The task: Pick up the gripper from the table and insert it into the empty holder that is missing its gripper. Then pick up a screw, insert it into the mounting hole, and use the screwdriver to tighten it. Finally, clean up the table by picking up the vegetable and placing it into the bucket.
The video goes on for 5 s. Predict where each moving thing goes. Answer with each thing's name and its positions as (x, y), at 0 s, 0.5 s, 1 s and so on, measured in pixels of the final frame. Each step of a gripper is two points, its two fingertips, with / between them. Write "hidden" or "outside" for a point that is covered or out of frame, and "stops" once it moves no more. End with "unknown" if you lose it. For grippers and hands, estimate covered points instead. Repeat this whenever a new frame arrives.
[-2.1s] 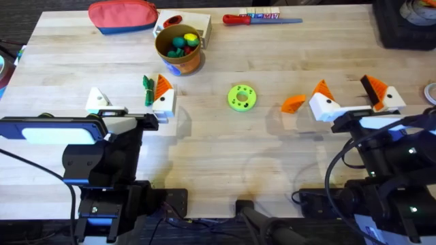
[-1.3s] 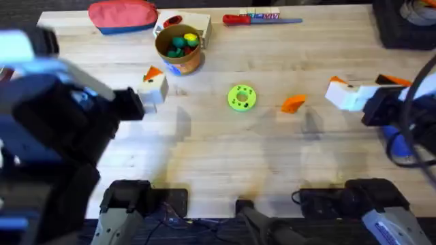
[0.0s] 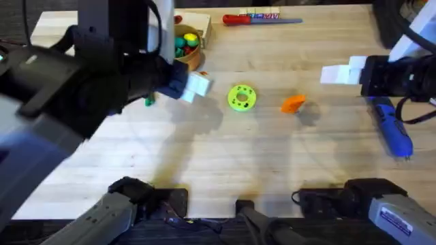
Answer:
orange gripper finger: (293, 104) (293, 104) (293, 104) (293, 104) (293, 104) (293, 104) (293, 104) (293, 104) (293, 104) (292, 103) (296, 96)
robot's left gripper: (169, 61)/(204, 73) (222, 54)/(257, 82) (229, 46)/(265, 75) (218, 73)/(251, 103) (215, 100)/(242, 130) (215, 100)/(242, 130) (215, 100)/(242, 130) (224, 108)/(249, 139) stops
robot's right gripper: (329, 74)/(367, 76) (329, 75)/(367, 76) (329, 74)/(367, 76) (329, 75)/(367, 76) (329, 74)/(367, 76) (329, 75)/(367, 76) (329, 75)/(367, 76) (298, 89)/(330, 81) (294, 111)/(309, 83) (294, 111)/(302, 93) (299, 100)/(299, 100)

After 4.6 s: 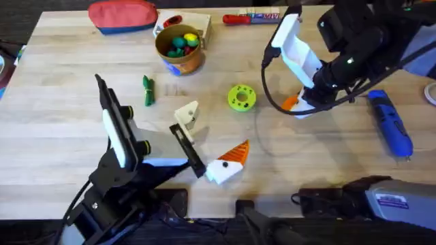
orange gripper finger: (292, 103) (297, 94) (271, 97) (238, 103) (217, 106) (214, 107) (211, 108) (208, 110) (205, 111) (202, 113) (198, 112)
robot's left gripper: (225, 109)/(249, 140) (225, 109)/(249, 140) (225, 109)/(249, 140) (225, 110)/(250, 140) (225, 111)/(250, 139) (223, 109)/(248, 136) (223, 110)/(248, 136) (224, 110)/(249, 137) (223, 110)/(248, 136) (222, 109)/(248, 135) (220, 108)/(246, 132)
robot's right gripper: (295, 108)/(301, 95) (301, 96)/(301, 96) (332, 67)/(332, 67) (253, 100)/(253, 100) (228, 106)/(228, 106) (225, 110)/(225, 110) (224, 109)/(224, 109) (223, 108)/(223, 108) (216, 111)/(216, 111) (209, 111)/(209, 111) (204, 111)/(204, 111)

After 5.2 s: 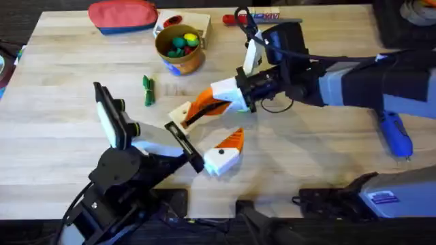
small black screw: hidden hidden hidden hidden hidden (246, 105) hidden hidden hidden hidden (240, 78)
robot's left gripper: (219, 107)/(245, 130) (217, 107)/(244, 129) (219, 107)/(245, 131) (223, 110)/(249, 137) stops
robot's right gripper: (201, 110)/(201, 110) (200, 110)/(200, 110) (202, 111)/(202, 111) (202, 113)/(205, 118) (200, 106)/(209, 119) (231, 72)/(244, 83) (247, 105)/(266, 91) (244, 107)/(252, 98) (245, 105)/(248, 102) (252, 98)/(252, 98) (256, 71)/(256, 71)

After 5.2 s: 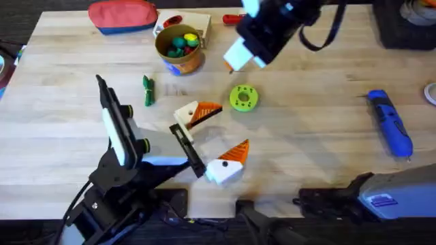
orange gripper finger: (204, 113) (204, 113) (204, 113) (204, 113) (204, 113) (204, 113) (204, 113) (204, 113) (204, 113) (209, 119) (213, 123)
small black screw: (231, 71) hidden hidden hidden hidden hidden hidden hidden (191, 113) (195, 119) (198, 124)
robot's left gripper: (224, 109)/(249, 140) (224, 109)/(249, 140) (224, 109)/(249, 140) (224, 109)/(249, 140) (225, 109)/(249, 140) (224, 109)/(249, 140) (224, 109)/(249, 140) (224, 109)/(249, 140) (225, 109)/(249, 140) (227, 113)/(246, 136) (236, 124)/(236, 124)
robot's right gripper: (234, 64)/(234, 64) (197, 95)/(197, 95) (192, 99)/(192, 99) (194, 103)/(194, 103) (192, 104)/(192, 104) (192, 108)/(192, 108) (186, 115)/(195, 103) (189, 109)/(214, 81) (252, 71)/(283, 46) (272, 136)/(291, 105) (266, 140)/(284, 113)

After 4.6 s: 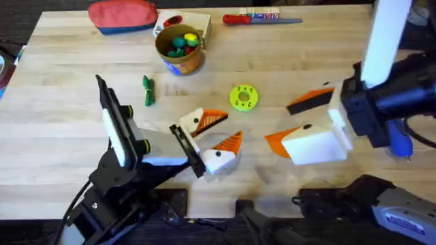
orange gripper finger: (210, 120) (213, 123) (217, 127) stops
small black screw: (196, 120) (199, 125) (202, 129) stops
blue electric screwdriver: (391, 125) (391, 125) (391, 125) (391, 125) (391, 125) (391, 125) (388, 125) (388, 118) (400, 85) (358, 55) (281, 37)
robot's left gripper: (230, 116)/(243, 132) (236, 124)/(236, 124) stops
robot's right gripper: (271, 141)/(289, 111) (263, 138)/(282, 111) (296, 73)/(328, 71) (380, 71)/(426, 73) (383, 103)/(420, 97) (368, 115)/(396, 110) (378, 114)/(387, 112) (383, 113)/(383, 113) (421, 69)/(421, 69) (373, 14)/(373, 14) (294, 2)/(294, 2)

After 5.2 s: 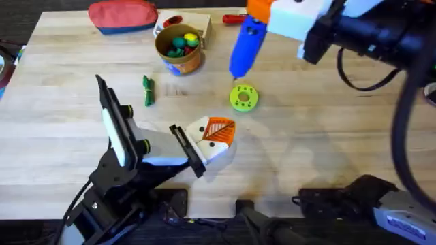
orange gripper finger: (217, 127) (217, 127) (217, 127) (217, 127) (217, 127) (217, 127) (217, 127) (217, 127) (217, 127) (217, 127) (208, 117)
small black screw: (202, 129) (202, 129) (202, 129) (202, 129) (202, 129) (202, 129) (202, 129) (202, 129) (202, 129) (202, 129) (194, 117)
blue electric screwdriver: (253, 31) (220, 52) (204, 58) (204, 58) (203, 59) (202, 61) (204, 44) (252, 33) hidden hidden hidden
robot's left gripper: (236, 124)/(236, 124) (236, 124)/(236, 124) (236, 124)/(236, 124) (236, 124)/(236, 124) (236, 124)/(236, 124) (236, 124)/(236, 124) (237, 124)/(237, 124) (237, 124)/(237, 124) (237, 124)/(237, 124) (237, 124)/(237, 124) (228, 113)/(246, 136)
robot's right gripper: outside (216, 20)/(216, 20) (195, 35)/(195, 35) (196, 40)/(196, 40) (193, 42)/(193, 42) (194, 44)/(194, 44) (192, 43)/(192, 43) outside (289, 38)/(289, 38) (285, 68)/(286, 57) (278, 80)/(287, 49)

